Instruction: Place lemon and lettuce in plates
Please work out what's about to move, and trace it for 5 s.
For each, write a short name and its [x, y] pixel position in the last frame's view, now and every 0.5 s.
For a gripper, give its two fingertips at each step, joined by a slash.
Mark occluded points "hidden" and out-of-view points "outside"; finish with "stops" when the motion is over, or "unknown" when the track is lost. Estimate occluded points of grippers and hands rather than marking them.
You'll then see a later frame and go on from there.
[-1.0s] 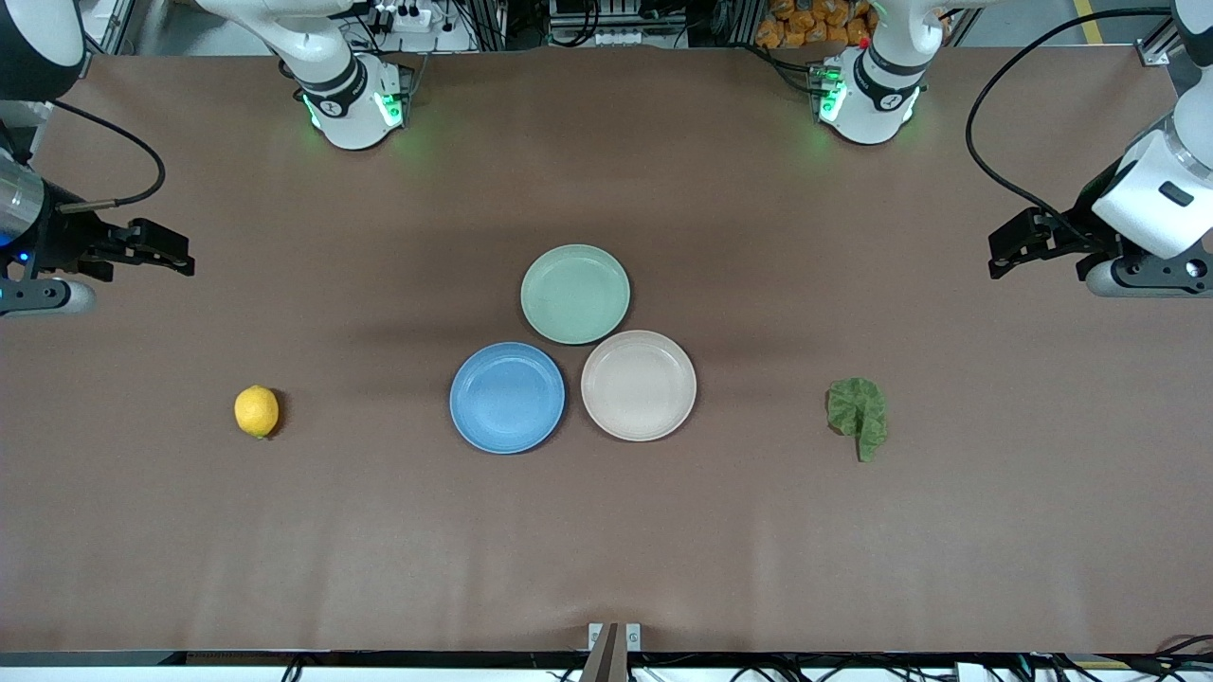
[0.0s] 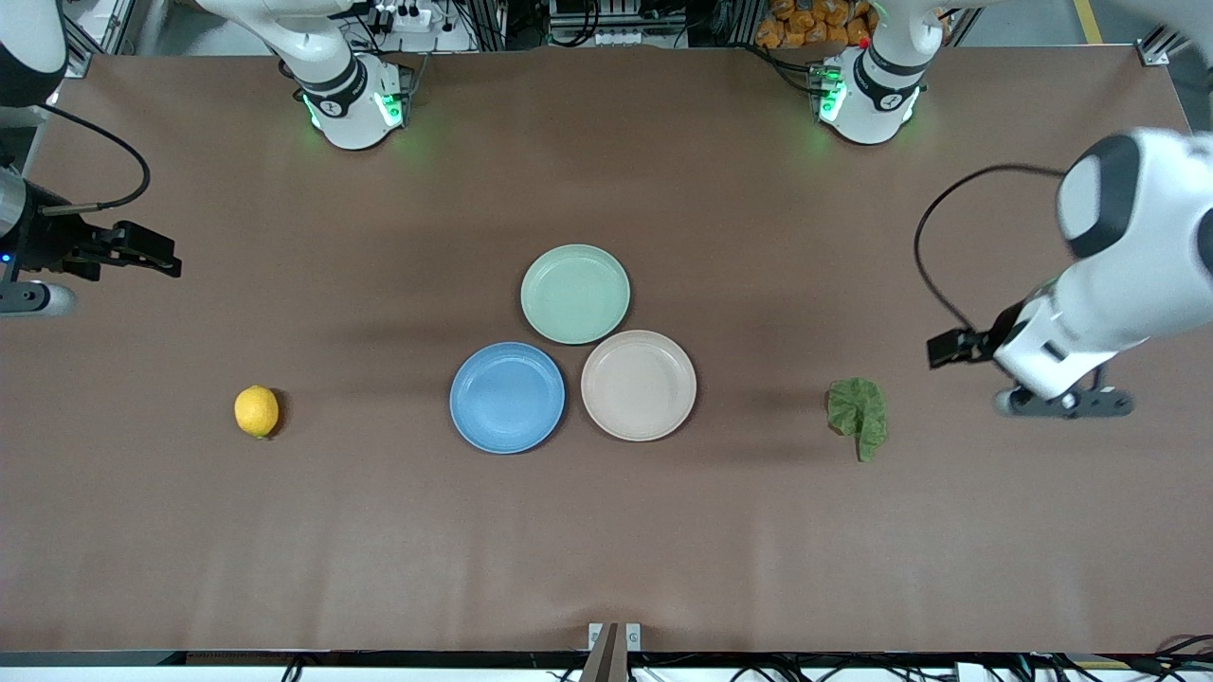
yellow lemon: [256, 411] [256, 411] [256, 411] [256, 411] [257, 412] [263, 414] [299, 413] [425, 397] [497, 400] stops
green lettuce leaf: [859, 413] [859, 413] [859, 413] [863, 416] [853, 416] [805, 405] [734, 388] [668, 376] [656, 382] stops
robot's left gripper: [935, 362]/[1000, 363] [870, 402]/[924, 404] [848, 407]/[899, 410] [847, 412]/[878, 414] [871, 422]/[873, 422] [835, 409]/[837, 409] [726, 381]/[728, 381] [664, 370]/[666, 369] [643, 381]/[677, 371] [749, 374]/[815, 368] [882, 337]/[957, 333]
robot's right gripper: [103, 273]/[177, 270] [114, 335]/[180, 336] [194, 418]/[249, 409] [213, 418]/[265, 408] [228, 415]/[276, 405] [242, 418]/[275, 411] [283, 415]/[317, 408] [407, 396]/[441, 398] [481, 395]/[512, 401] [488, 397]/[519, 403] [476, 399]/[523, 409]

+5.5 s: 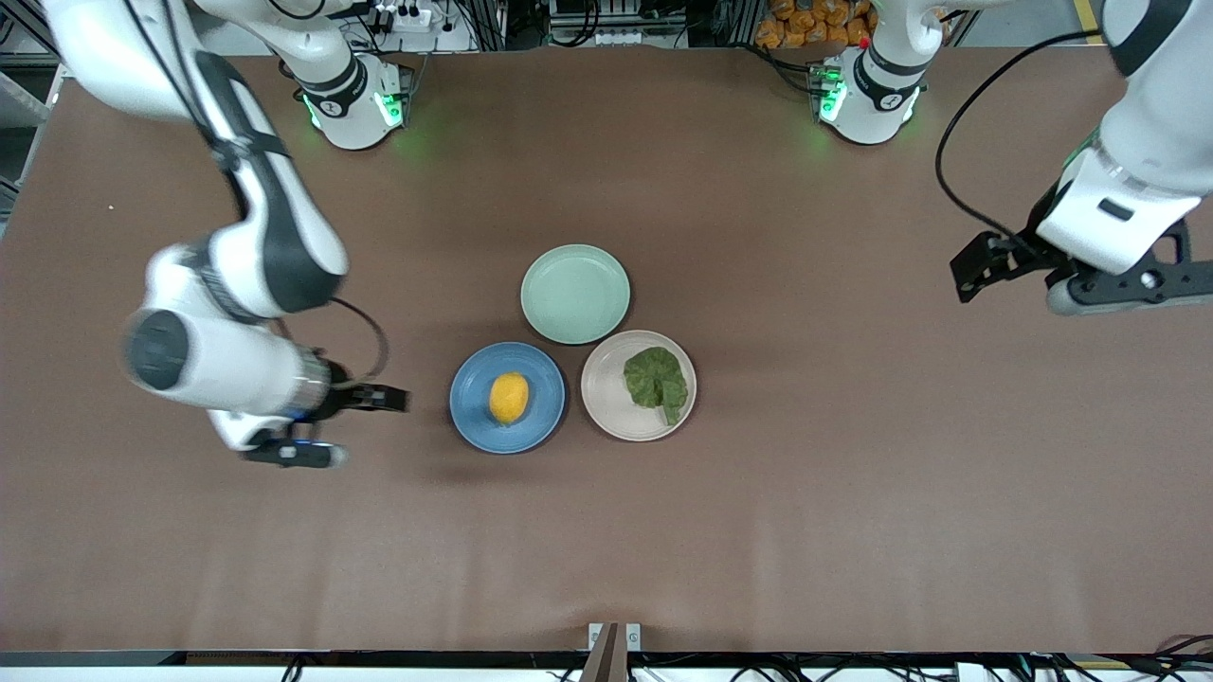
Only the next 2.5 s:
robot's left gripper: [964, 295]/[1045, 287] [958, 264]/[1038, 259] [976, 264]/[1055, 260] [978, 273]/[1056, 270] [979, 271]/[1058, 273] [990, 272]/[1069, 275]
robot's right gripper: [346, 401]/[400, 405] [162, 353]/[230, 349] [125, 288]/[202, 282] [129, 286]/[206, 280] [129, 285]/[207, 279] [130, 271]/[208, 265]

